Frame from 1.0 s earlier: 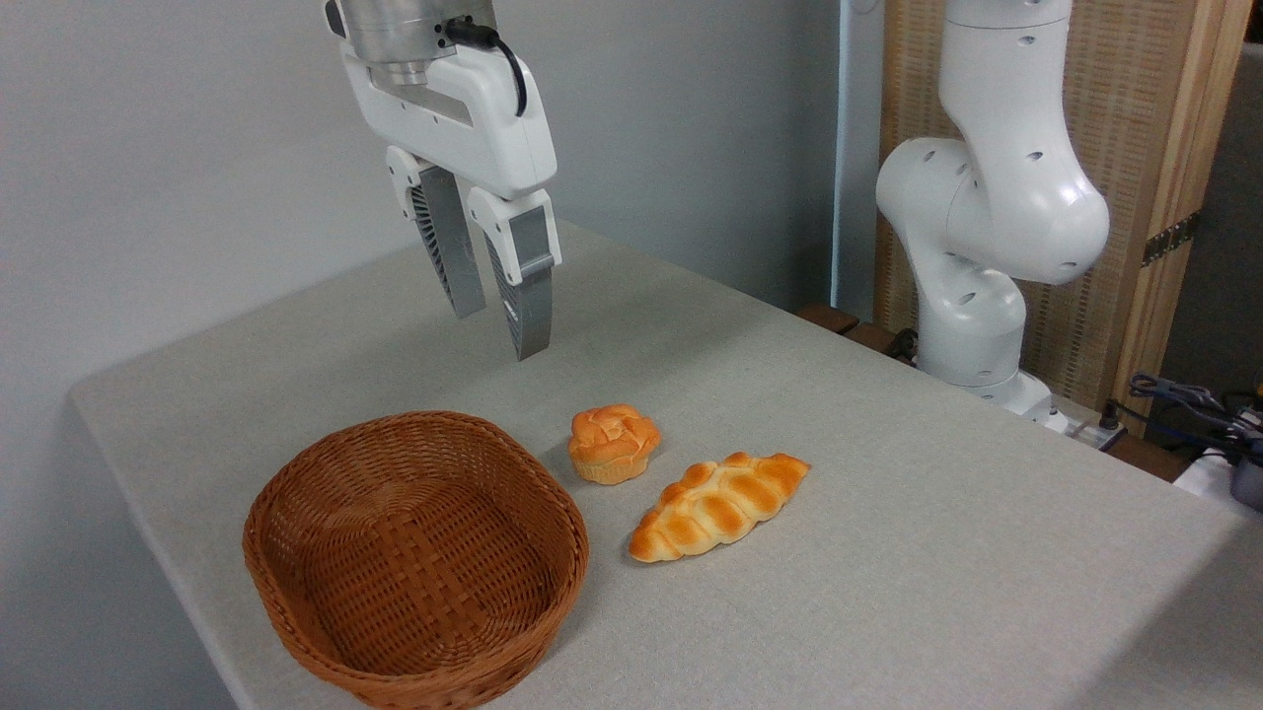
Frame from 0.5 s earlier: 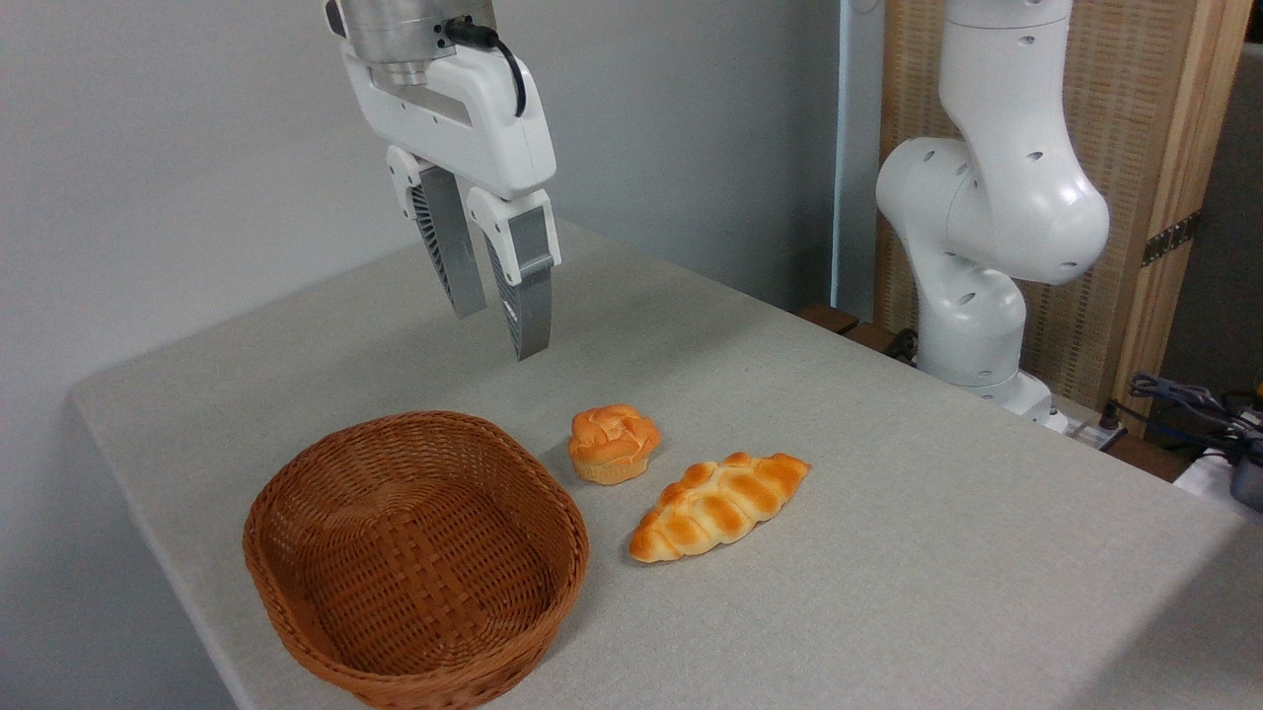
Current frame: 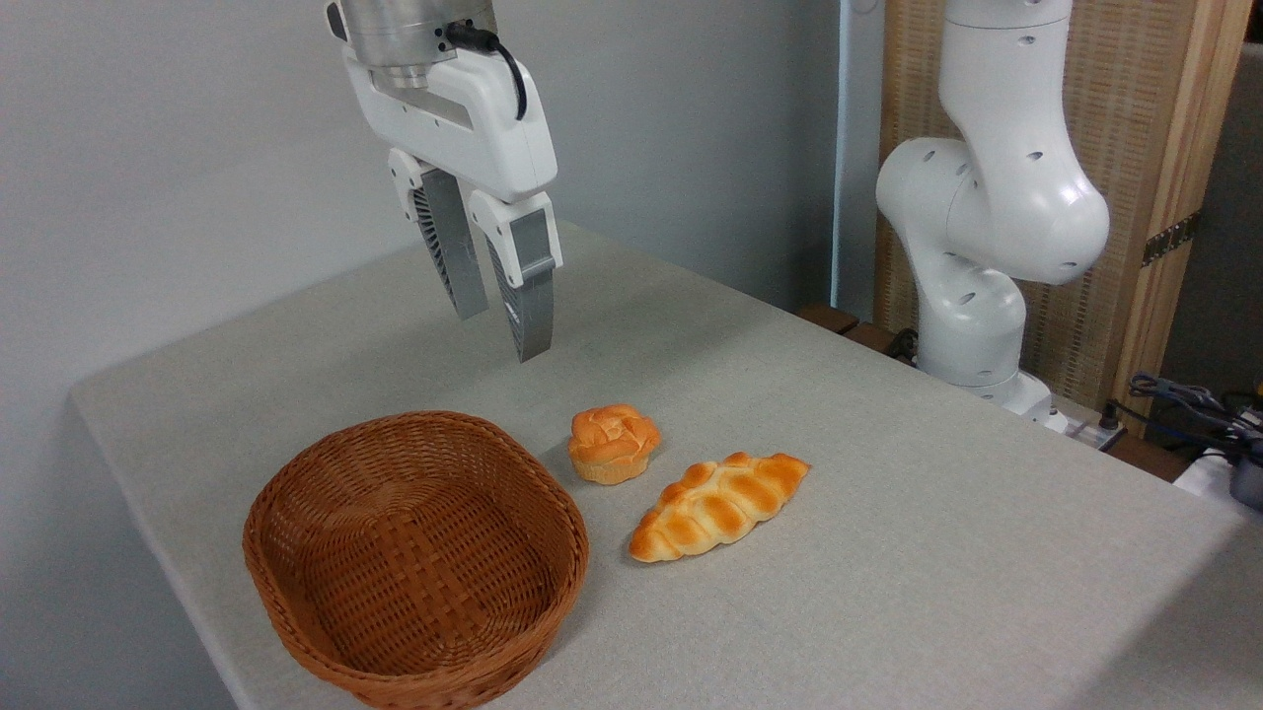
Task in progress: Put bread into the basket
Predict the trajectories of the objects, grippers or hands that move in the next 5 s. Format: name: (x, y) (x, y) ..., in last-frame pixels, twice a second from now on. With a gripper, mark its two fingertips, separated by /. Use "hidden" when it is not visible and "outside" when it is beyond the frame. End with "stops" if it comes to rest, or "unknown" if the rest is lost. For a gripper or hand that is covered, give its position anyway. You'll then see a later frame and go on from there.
round orange bread roll: (614, 444) (614, 444) (614, 444) (614, 444) (612, 443) (610, 441) (608, 439) (604, 438) (567, 422) (494, 410) (361, 456)
robot gripper: (474, 316)/(533, 357) (519, 312)/(577, 354) (576, 323)/(629, 363) (600, 360)/(646, 398) (608, 402)/(647, 439) (601, 432)/(636, 466) (601, 432)/(632, 461) (597, 426)/(619, 446) (562, 411)/(576, 424) (490, 400)/(500, 412) (355, 438)/(377, 460)

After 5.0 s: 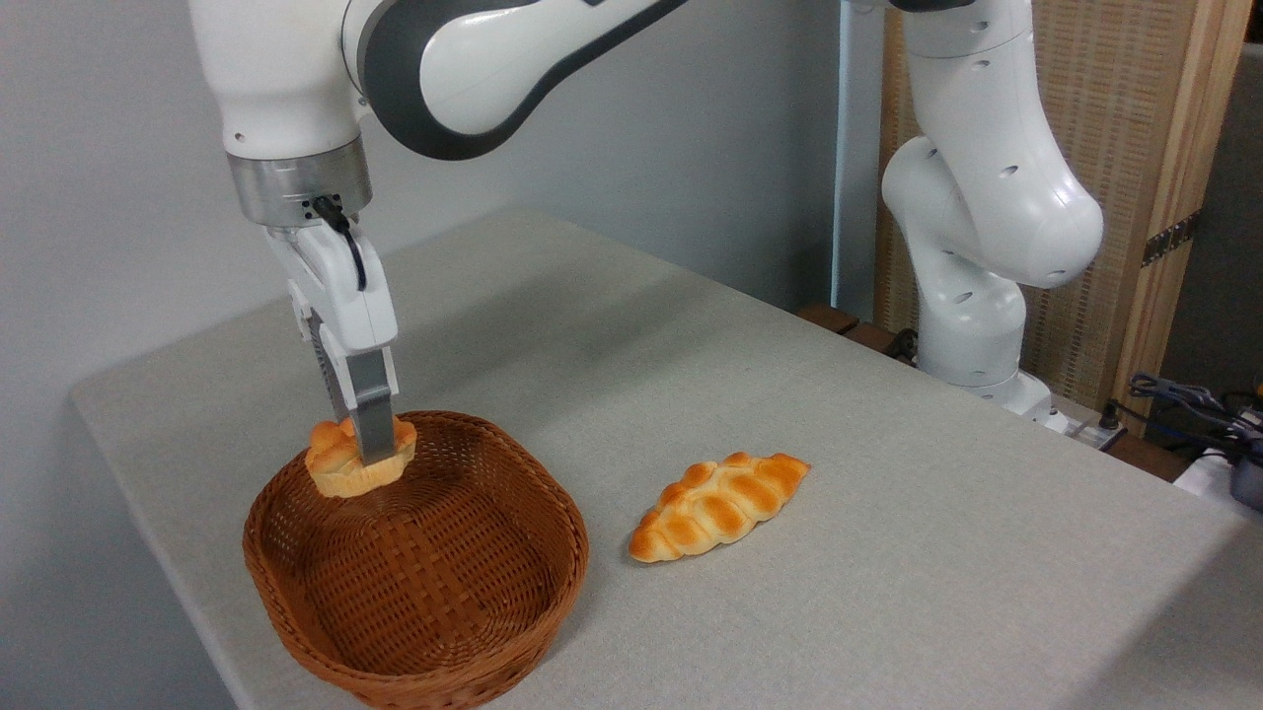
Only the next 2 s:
round orange bread roll: (361, 456) (367, 463) (397, 536) stops
robot gripper: (355, 438)/(377, 460) (367, 450)/(385, 471) (359, 428)/(387, 469) (417, 384)/(462, 429) (464, 349)/(523, 396)

